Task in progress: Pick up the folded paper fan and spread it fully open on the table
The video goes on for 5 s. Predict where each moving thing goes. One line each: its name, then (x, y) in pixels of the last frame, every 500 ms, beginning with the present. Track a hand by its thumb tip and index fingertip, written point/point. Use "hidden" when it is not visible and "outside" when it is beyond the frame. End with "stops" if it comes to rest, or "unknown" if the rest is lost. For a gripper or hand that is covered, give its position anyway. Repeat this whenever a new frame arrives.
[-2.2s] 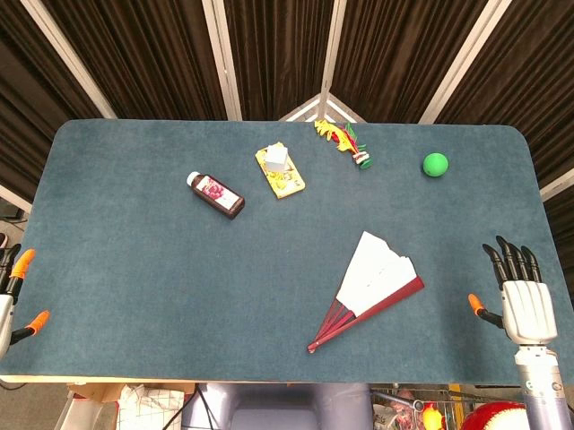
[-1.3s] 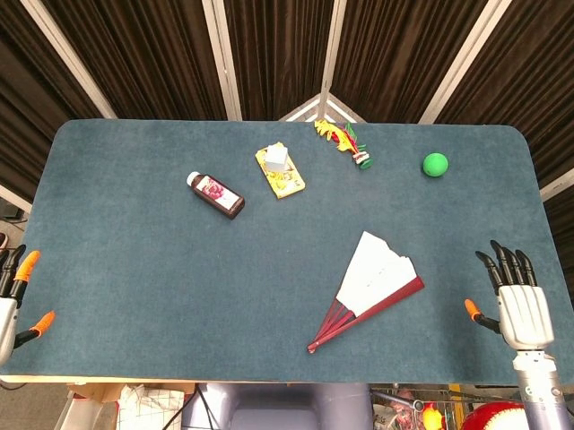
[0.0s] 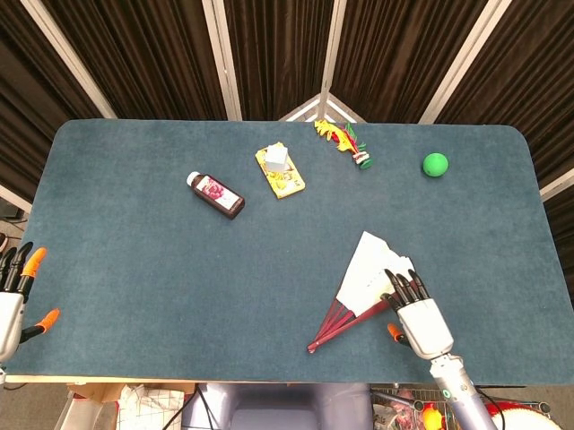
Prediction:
paper folding fan with red ribs: (370, 286) (370, 286) (370, 286) (370, 286) (370, 286) (370, 286) (370, 285) (370, 281) (378, 278) (387, 277) (388, 271)
left robot hand: (57, 310)/(44, 249) (58, 310)/(46, 248) (56, 310)/(44, 248) (57, 309)/(44, 248) (58, 310)/(46, 249) (60, 311)/(48, 250) (61, 312)/(50, 251) (63, 312)/(52, 252) (64, 313)/(55, 253) (66, 314)/(58, 254) (81, 311)/(77, 251)
right robot hand: (389, 325)/(383, 296) (381, 326)/(376, 299) (371, 325)/(365, 300) (366, 321)/(362, 301) (370, 317)/(366, 296) (370, 315)/(366, 295) (370, 314)/(366, 293) (371, 309)/(367, 290) (376, 306)/(370, 288) (380, 300)/(373, 284) (381, 287)/(375, 271)

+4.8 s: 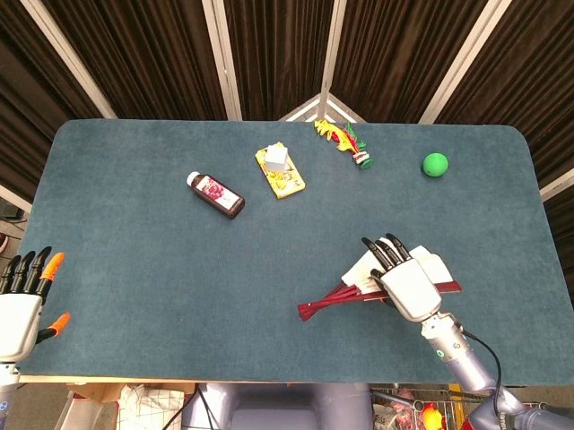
paper folding fan with red ribs: (390, 278) (385, 260) (375, 241) (327, 255) (270, 276) (246, 282) (256, 276) (264, 273) (269, 269) (286, 258) (295, 252)
left robot hand: (69, 314)/(62, 254) (99, 307)/(100, 246) (139, 300)/(145, 240) (166, 301)/(171, 240) (188, 308)/(194, 247) (193, 313)/(208, 265) (193, 310)/(205, 271) (194, 298)/(200, 274) (194, 283)/(185, 283) (186, 269)/(174, 272) (200, 292)/(197, 231)
right robot hand: (383, 295)/(377, 280) (378, 274)/(373, 258) (371, 259)/(365, 243) (334, 273)/(324, 255) (270, 295)/(260, 279) (248, 304)/(236, 286) (262, 297)/(250, 277) (269, 295)/(257, 276) (278, 293)/(265, 274) (298, 282)/(288, 263) (308, 278)/(298, 258)

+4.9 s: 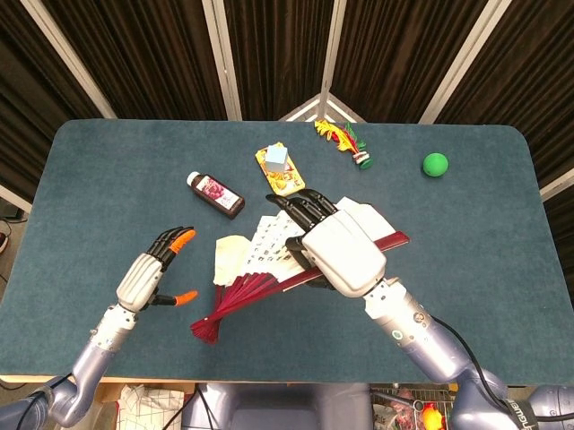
paper folding fan with red ribs: (295, 252) (292, 255) (291, 259) (289, 265) (293, 247) (292, 238) (290, 233) (293, 233) (292, 236) (287, 238) (265, 236)
left robot hand: (196, 292)/(194, 232) (213, 291)/(208, 228) (226, 290)/(241, 260) (213, 281)/(211, 278) (192, 267)/(190, 262) (189, 261)/(188, 256) (187, 257)/(185, 252) (186, 257)/(184, 252) (188, 256)/(187, 250) (186, 253)/(184, 246) (178, 247)/(178, 235)
right robot hand: (309, 278)/(299, 257) (305, 280)/(295, 261) (304, 284)/(292, 264) (312, 281)/(306, 262) (338, 262)/(333, 242) (349, 253)/(345, 235) (357, 247)/(354, 230) (364, 243)/(362, 226) (367, 244)/(366, 227) (378, 249)/(362, 199) (412, 238)/(396, 180)

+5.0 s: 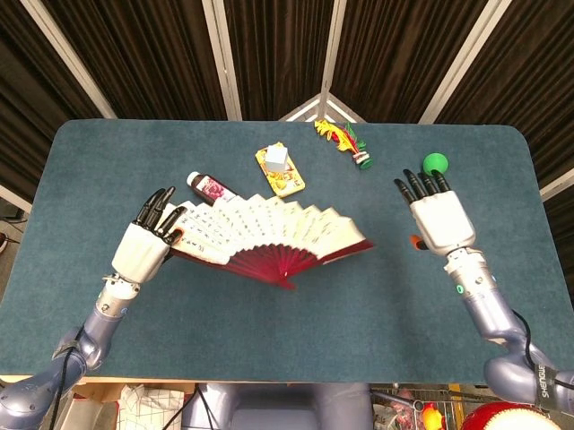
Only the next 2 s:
paper folding fan with red ribs: (265, 236) (257, 244) (251, 240) stops
left robot hand: (178, 247)/(178, 235) (178, 244)/(191, 211) (126, 251)/(148, 203) (95, 275)/(104, 219) (63, 303)/(61, 240)
right robot hand: (412, 238)/(396, 180) (433, 231)/(423, 167) (429, 234)/(421, 168) (427, 244)/(426, 179) (439, 291)/(442, 230)

